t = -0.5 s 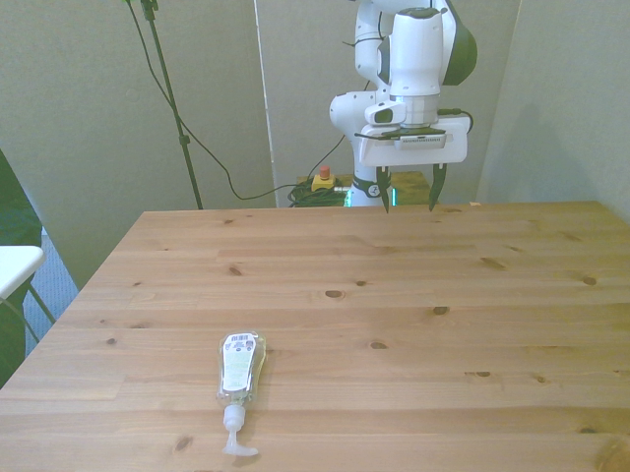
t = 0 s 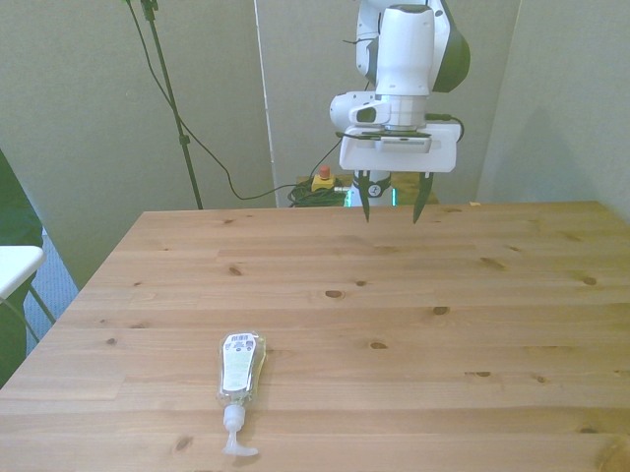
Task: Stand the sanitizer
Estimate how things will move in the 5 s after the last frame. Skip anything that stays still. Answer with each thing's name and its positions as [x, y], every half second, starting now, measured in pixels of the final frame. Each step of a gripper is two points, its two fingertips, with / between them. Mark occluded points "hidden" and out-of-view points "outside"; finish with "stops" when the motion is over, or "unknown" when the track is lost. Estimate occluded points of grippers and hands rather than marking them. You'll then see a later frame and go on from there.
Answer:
clear sanitizer pump bottle: [239, 383] [239, 383] [239, 383] [239, 383] [239, 383] [239, 383] [241, 382] [239, 380] [264, 384] [308, 391] [338, 343]
robot gripper: [368, 222]/[414, 223] [317, 277]/[368, 286] [266, 332]/[322, 349] [222, 382]/[282, 405] [207, 410]/[265, 436] [200, 418]/[253, 445] [211, 423]/[246, 440] [216, 422]/[239, 435] [239, 398]/[263, 409] [280, 361]/[308, 370] [316, 315]/[342, 321]

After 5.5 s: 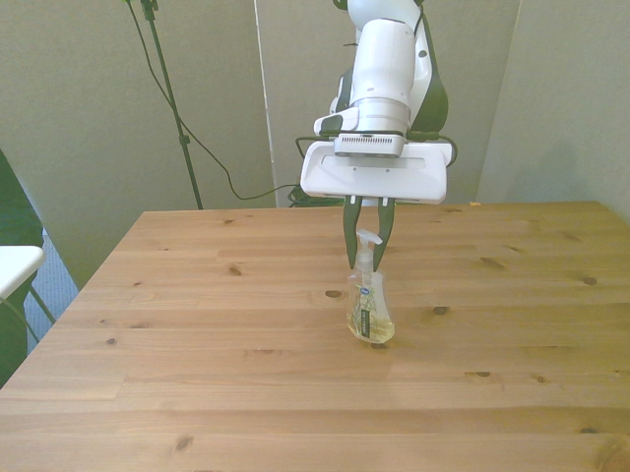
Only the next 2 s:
robot gripper: [352, 269]/[375, 272] [353, 274]/[375, 277] [348, 276]/[379, 279] [353, 265]/[393, 266] [357, 254]/[408, 253]

